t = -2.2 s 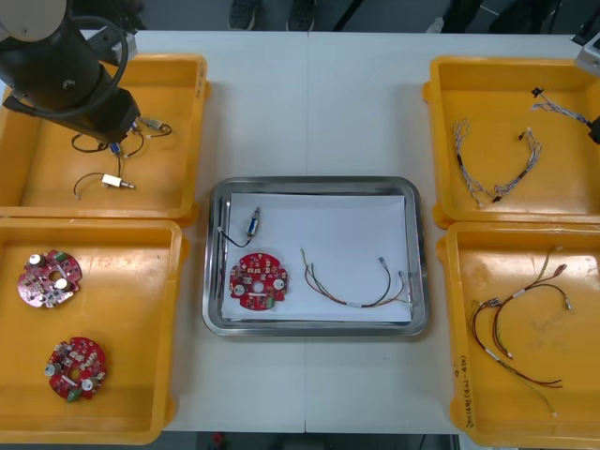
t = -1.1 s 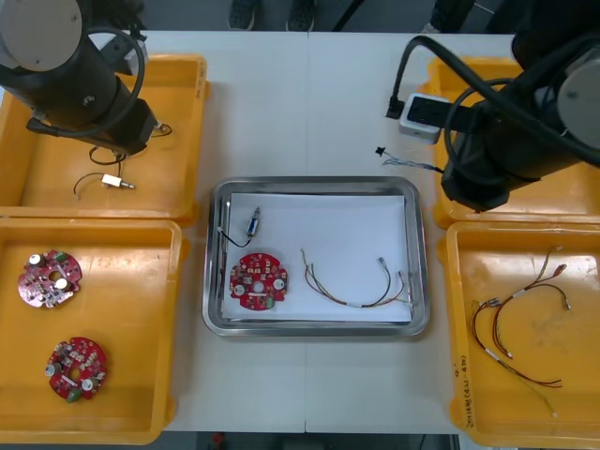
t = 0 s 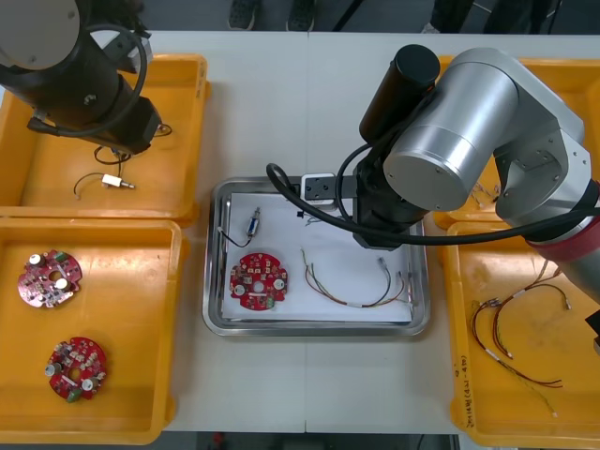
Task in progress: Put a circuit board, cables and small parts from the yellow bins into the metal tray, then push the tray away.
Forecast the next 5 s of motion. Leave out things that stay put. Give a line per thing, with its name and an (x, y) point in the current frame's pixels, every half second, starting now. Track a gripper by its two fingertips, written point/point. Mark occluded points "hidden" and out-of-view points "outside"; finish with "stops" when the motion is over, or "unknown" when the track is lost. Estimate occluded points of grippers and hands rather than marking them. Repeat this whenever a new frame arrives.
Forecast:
grey and white wire bundle: (352, 222) (356, 215) (355, 216) (364, 215) (367, 213) (367, 213) hidden hidden hidden hidden hidden
robot's right gripper: (362, 220)/(362, 219) (363, 214)/(363, 214) (361, 217)/(361, 217) (370, 217)/(370, 216) (370, 231)/(370, 202) (374, 231)/(373, 202) (377, 228)/(376, 199) (376, 231)/(375, 202) (376, 217)/(376, 212) (376, 216)/(376, 216) (379, 231)/(378, 211)

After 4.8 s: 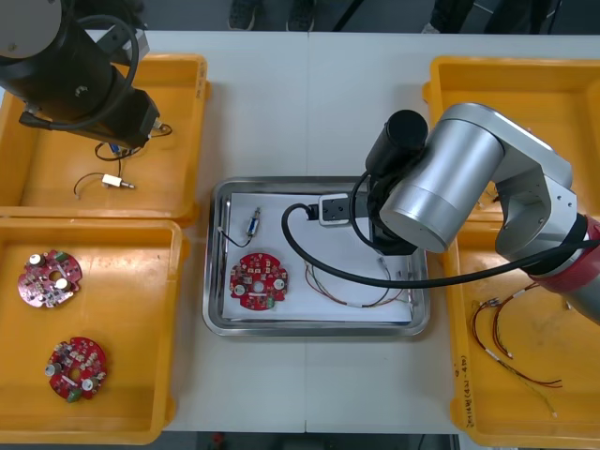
brass solenoid with black wire: (120, 143) (120, 143) (122, 142) (133, 143) (165, 158) (215, 185) (267, 206) hidden hidden hidden (276, 228)
robot's left gripper: (140, 143)/(131, 141) (140, 143)/(131, 141) (140, 141)/(131, 139) (148, 143)/(138, 141) (181, 156)/(172, 154) (234, 184)/(224, 182) (282, 205)/(273, 203) (294, 224)/(285, 222) (293, 226)/(285, 224) (303, 229)/(275, 221) (304, 226)/(276, 217)
robot's right gripper: (379, 221)/(379, 220) (386, 235)/(385, 203) (405, 197)/(413, 164) (447, 171)/(472, 146) (499, 173)/(533, 161) (553, 218)/(587, 211) (585, 257)/outside (586, 272)/outside stops

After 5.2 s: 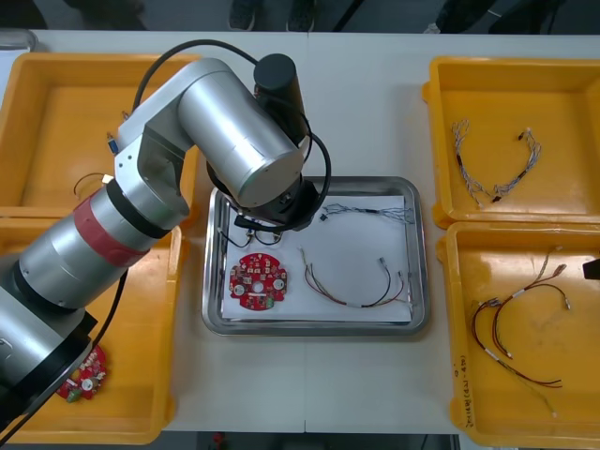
robot's left gripper: (298, 219)/(269, 210) (237, 192)/(204, 185) (172, 194)/(138, 189) (112, 211)/(77, 210) (70, 225)/(33, 228) (50, 232)/(11, 236) (49, 233)/(11, 237) (48, 243)/(9, 246) stops
robot's right gripper: (585, 273)/outside (582, 263)/outside (518, 236)/(548, 224) (438, 248)/(460, 224) (385, 301)/(396, 266) (346, 312)/(346, 275) (334, 337)/(332, 302) (324, 339)/(323, 306) (321, 348)/(321, 315) (318, 336)/(318, 320) (315, 325)/(315, 316)

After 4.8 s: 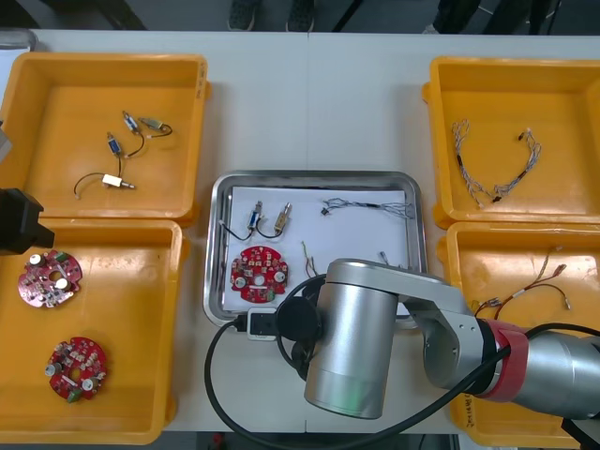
grey and white wire bundle: (368, 207) (362, 198) (360, 177) (364, 162) (368, 152) (367, 143) (366, 128) (369, 112) (370, 98) (367, 87) (367, 75)
brass solenoid with black wire: (277, 221) (272, 216) (271, 197) (277, 181) (281, 168) (280, 157) (280, 141) (285, 122) (285, 105) (284, 92) (286, 79)
metal tray: (316, 249) (313, 242) (315, 218) (318, 201) (320, 189) (319, 177) (318, 161) (320, 142) (319, 126) (317, 112) (317, 97)
round red circuit board: (260, 274) (257, 268) (259, 249) (264, 231) (267, 217) (265, 202) (265, 185) (267, 164) (267, 145) (266, 131) (267, 117)
blue solenoid with black wire: (247, 222) (243, 217) (242, 200) (248, 184) (252, 170) (252, 157) (253, 142) (258, 122) (259, 105) (258, 92) (259, 78)
red, black and yellow cable: (356, 278) (352, 269) (353, 247) (358, 229) (360, 218) (357, 207) (356, 190) (357, 170) (356, 153) (352, 140) (352, 128)
robot's right gripper: (317, 327)/(317, 318) (317, 317)/(316, 308) (320, 292)/(320, 284) (326, 274)/(326, 267) (325, 261)/(325, 254) (322, 247)/(322, 239) (320, 228)/(320, 221) (323, 205)/(323, 198) (320, 184)/(320, 177) (316, 172)/(317, 165) (314, 157)/(315, 150)

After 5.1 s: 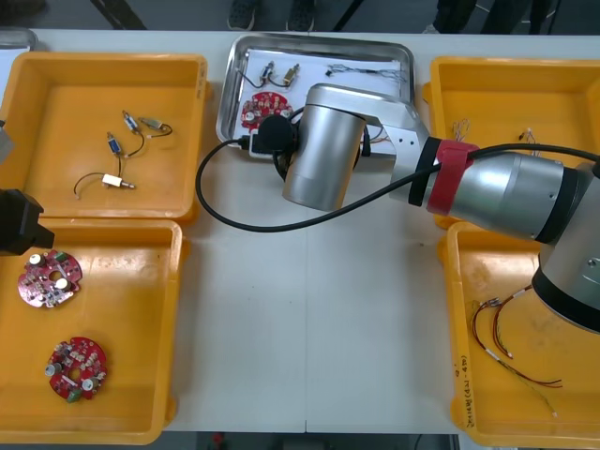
robot's right gripper: (314, 154)/(314, 148) (312, 152)/(314, 139) (313, 161)/(317, 133) (320, 168)/(331, 138) (361, 168)/(388, 146) (424, 150)/(457, 142) (530, 184)/(565, 183) (592, 226)/outside (591, 256)/outside (585, 253)/outside (585, 253)/outside

